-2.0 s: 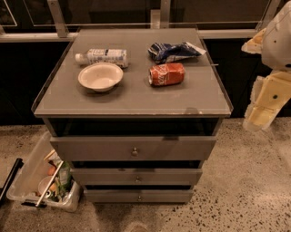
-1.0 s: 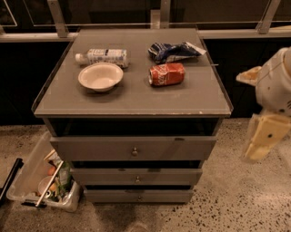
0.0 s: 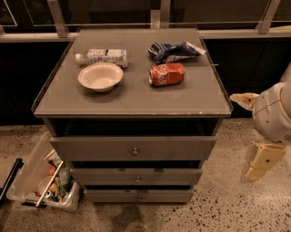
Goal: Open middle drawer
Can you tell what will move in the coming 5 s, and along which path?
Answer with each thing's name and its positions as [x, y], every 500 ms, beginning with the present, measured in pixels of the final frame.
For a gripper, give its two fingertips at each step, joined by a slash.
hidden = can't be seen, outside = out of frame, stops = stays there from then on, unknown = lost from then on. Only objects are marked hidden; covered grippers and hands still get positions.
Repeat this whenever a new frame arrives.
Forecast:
robot gripper: [230, 97]/[247, 180] [213, 108]/[229, 185] [201, 117]/[215, 190] [194, 125]/[206, 195] [192, 133]/[203, 201] [190, 140]/[200, 207] [185, 150]/[194, 214] [180, 159]/[189, 219] [178, 162]/[187, 221] [173, 166]/[181, 222] [173, 168]/[180, 222]

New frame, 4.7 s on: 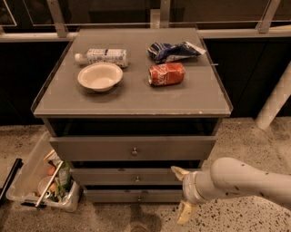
robot gripper: [172, 167]/[180, 223] [174, 168]/[180, 222] [175, 170]/[180, 221] [175, 169]/[179, 218] [173, 164]/[174, 209] [172, 160]/[171, 203] [172, 160]/[172, 204] [172, 160]/[173, 205] [173, 160]/[172, 202] [173, 159]/[171, 198] [173, 159]/[171, 199]

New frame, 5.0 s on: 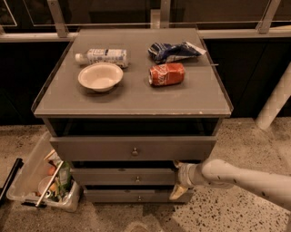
gray drawer with metal knob: [137, 174] [137, 174] [136, 176] [135, 177] [135, 177] [135, 177] [135, 177] [135, 179] [135, 181] [134, 184] [134, 184]
robot gripper: [173, 159]/[171, 199] [169, 163]/[168, 189] [167, 166]/[166, 184] [166, 168]/[165, 182] [166, 168]/[165, 182] [166, 168]/[165, 182] [167, 167]/[167, 192] [170, 169]/[169, 201] [173, 176]/[171, 195] [174, 181]/[172, 197] [174, 183]/[172, 198]

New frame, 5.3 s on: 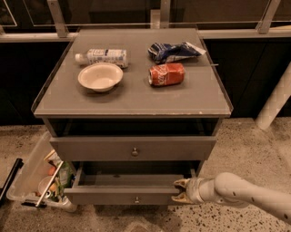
gray drawer with metal knob: [134, 184] [134, 184] [134, 184] [134, 187] [133, 190] [133, 193] stops
robot gripper: [174, 183]/[172, 198] [173, 181]/[171, 201] [177, 176]/[173, 215] [176, 183]/[172, 210] [176, 194]/[173, 211] [177, 199]/[174, 215] [177, 199]/[175, 215] [178, 199]/[175, 217] [180, 197]/[176, 220] [186, 195]/[184, 229] [187, 197]/[185, 228]

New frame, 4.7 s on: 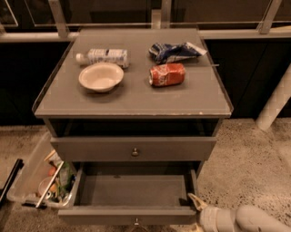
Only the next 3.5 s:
robot gripper: [189, 194]/[187, 230] [186, 198]/[184, 226] [184, 203]/[181, 220] [184, 203]/[181, 220] [185, 203]/[182, 220] [185, 203]/[182, 220] [185, 202]/[182, 225] [188, 196]/[187, 230]

